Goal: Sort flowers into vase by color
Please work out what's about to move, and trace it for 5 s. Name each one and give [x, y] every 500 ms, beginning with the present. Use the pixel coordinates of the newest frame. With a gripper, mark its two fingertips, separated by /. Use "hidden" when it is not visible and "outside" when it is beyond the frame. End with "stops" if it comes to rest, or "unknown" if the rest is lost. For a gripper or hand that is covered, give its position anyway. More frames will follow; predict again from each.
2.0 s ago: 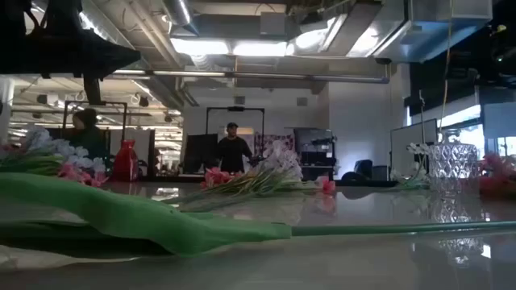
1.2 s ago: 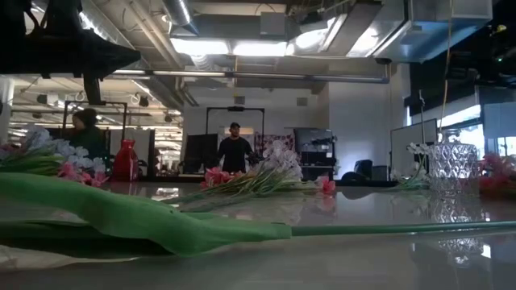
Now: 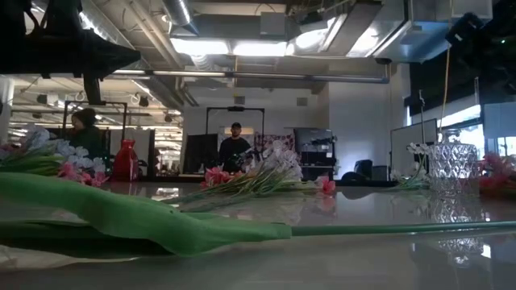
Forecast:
white flower bunch: [416, 171] [416, 171] [416, 171] [416, 171] [416, 171] [416, 175] [414, 148] [410, 97] [408, 56] [413, 53] [408, 58]
robot's right gripper: [465, 55]/[465, 55] [404, 47]/[404, 47] [366, 81]/[370, 85] [377, 130]/[404, 138] [393, 172]/[418, 175] [402, 184]/[410, 186] [373, 130]/[374, 130] [402, 61]/[404, 61] [414, 67]/[415, 67] [416, 66]/[417, 66] [413, 72]/[415, 72]

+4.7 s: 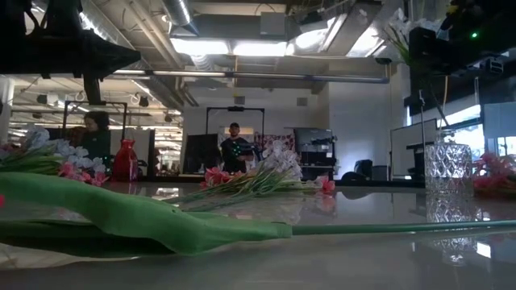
white flower bunch: [415, 52] [404, 62] [392, 71] [384, 72] [397, 48] [411, 38] [414, 46] [413, 56] [415, 67] [416, 71] [416, 72]
robot's right gripper: [417, 68]/[419, 69] [407, 76]/[411, 76] [394, 93]/[406, 97] [401, 89]/[403, 90] [415, 57]/[415, 57] [423, 54]/[424, 54] [424, 60]/[424, 61] [422, 82]/[424, 83] [434, 82]/[436, 89] outside outside

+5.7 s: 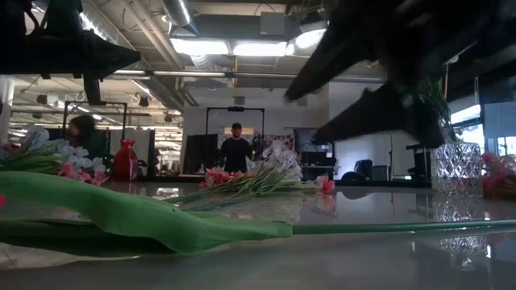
white flower bunch: [260, 174] [267, 173] [275, 171] [306, 118] [353, 30] [316, 134] [332, 180] [339, 184] [331, 121] [368, 23] [442, 15]
robot's left gripper: [140, 56]/[140, 56] [140, 56]/[140, 56] [140, 56]/[140, 56] [140, 56]/[140, 56] [140, 56]/[140, 56] [140, 55]/[140, 55] [139, 46]/[139, 46] [135, 39]/[135, 39] [136, 39]/[136, 39] [130, 29]/[130, 29] outside
robot's right gripper: [278, 107]/[307, 144] [242, 166]/[269, 179] [261, 184]/[270, 187] [270, 70]/[271, 71] [392, 1]/[392, 1] [354, 118]/[354, 119] [421, 143]/[404, 149] [374, 178]/[365, 181] [366, 202]/[365, 201] outside outside

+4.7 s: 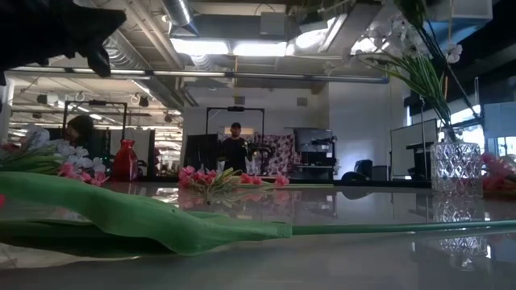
white flower bunch: [418, 18] [458, 13] [450, 15] [441, 26] [439, 39] [436, 53] stops
robot's left gripper: [123, 14]/[123, 14] outside outside outside outside outside outside [149, 33]/[140, 18] [166, 93]/[170, 83] [28, 139]/[46, 134] outside
robot's right gripper: outside outside outside [433, 22]/[432, 24] [432, 28]/[429, 35] [429, 14]/[427, 31] [466, 53]/[461, 69] outside outside outside outside

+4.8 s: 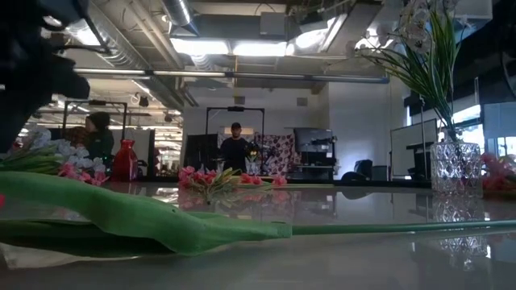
white flower bunch: [39, 157] [47, 161] [137, 119] [246, 5] hidden hidden [414, 15] [427, 12] [468, 12] [469, 25] [465, 37]
pink flower bunch: [48, 171] [58, 172] [126, 173] stops
robot's left gripper: outside outside/[2, 194] [123, 140]/[124, 139] [262, 24]/[263, 21] outside outside outside outside [380, 2]/outside [378, 11]/outside [377, 16]/outside
robot's right gripper: outside outside outside outside outside outside outside outside outside outside [452, 6]/[452, 6]

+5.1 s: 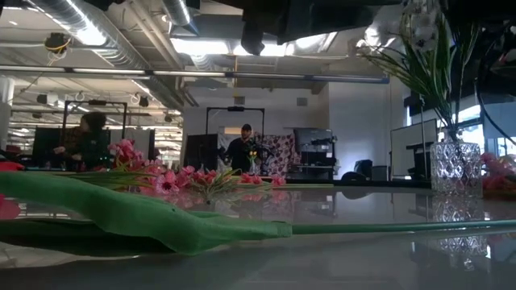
white flower bunch: [417, 72] [425, 79] [435, 76] [439, 74] [430, 76] stops
white flower bunch: [435, 58] [442, 52] [448, 60] [447, 52] stops
white flower bunch: [464, 39] [460, 44] [464, 58] [466, 50] stops
clear cut-glass vase: [456, 165] [464, 164] [468, 164] stops
robot's left gripper: [377, 15]/outside [345, 3]/outside [314, 97]/[329, 86] [285, 125]/[298, 121] [260, 146]/[273, 142] [253, 136]/[264, 132] [234, 130]/[243, 128] [206, 134]/[212, 131] [208, 131]/[215, 130] [211, 131]/[219, 129] [219, 117]/[229, 114]
robot's right gripper: [452, 6]/[452, 7] [444, 31]/[443, 32] [441, 69]/[440, 74] [457, 42]/[446, 61] [471, 46]/[461, 61] outside outside outside outside outside outside

